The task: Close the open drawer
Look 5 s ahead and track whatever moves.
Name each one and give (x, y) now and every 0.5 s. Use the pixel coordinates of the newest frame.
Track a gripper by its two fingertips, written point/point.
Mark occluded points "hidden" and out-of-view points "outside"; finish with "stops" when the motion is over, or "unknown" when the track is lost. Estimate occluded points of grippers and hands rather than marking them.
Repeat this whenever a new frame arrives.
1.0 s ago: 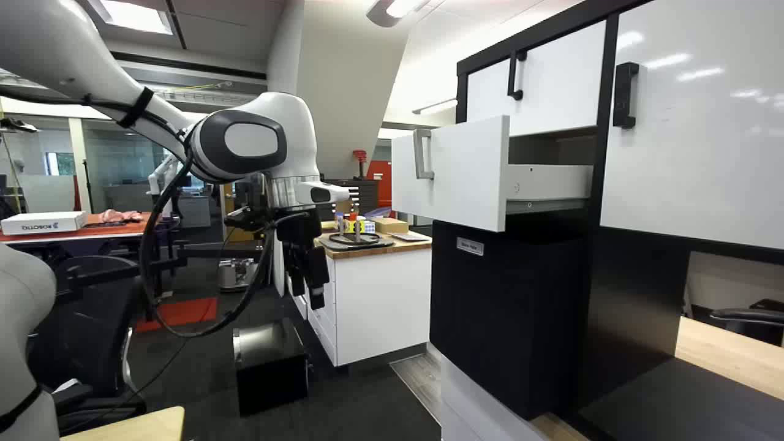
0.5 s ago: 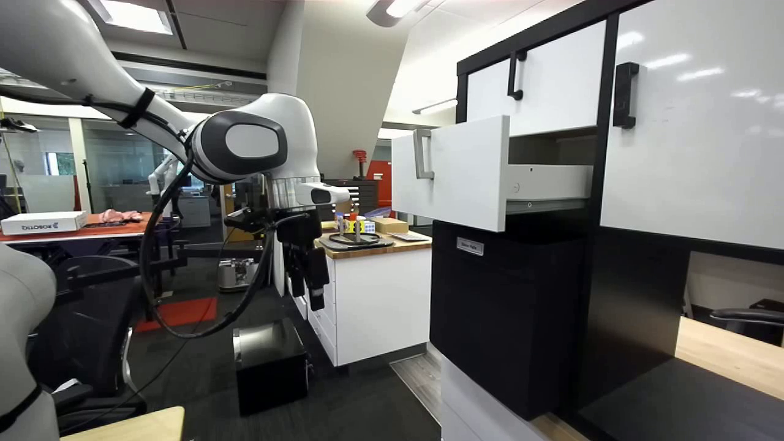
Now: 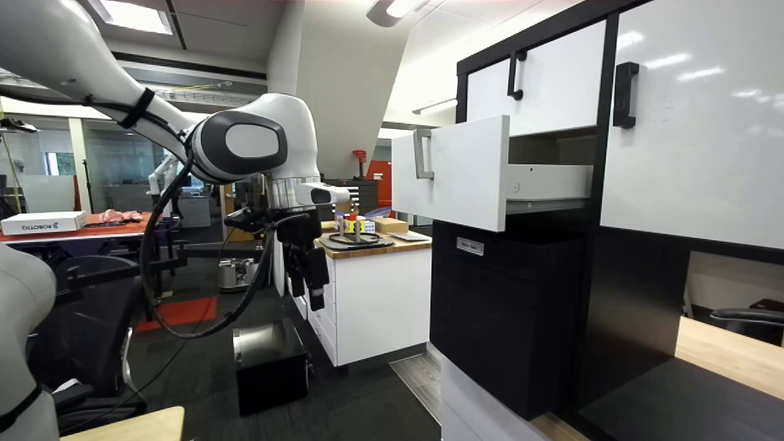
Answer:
gripper: (318, 307)/(301, 296) (318, 307)/(301, 296) (318, 307)/(301, 296) (318, 307)/(301, 296) (343, 280)/(323, 274) (366, 249)/(346, 247) (386, 222)/(365, 224) (406, 193)/(386, 198) (419, 173)/(398, 179) (425, 165)/(402, 172) (429, 175)/(413, 178)

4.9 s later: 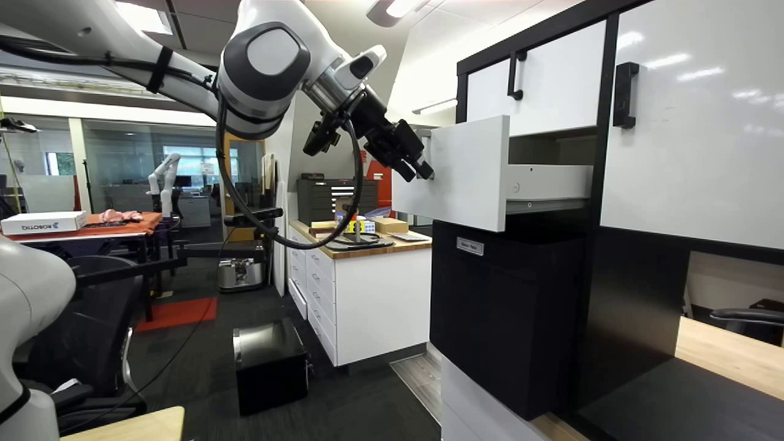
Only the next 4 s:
white drawer with grey handle: (480, 175) (481, 175) (482, 175) (493, 175) (511, 175) (529, 175) (541, 175) stops
gripper: (429, 174)/(412, 177) (425, 180)/(420, 181) (424, 180)/(420, 181) (438, 180)/(434, 180) (466, 179)/(462, 180) (491, 179)/(486, 180) (509, 181)/(504, 181) (511, 183)/(504, 183) (514, 187)/(492, 190)

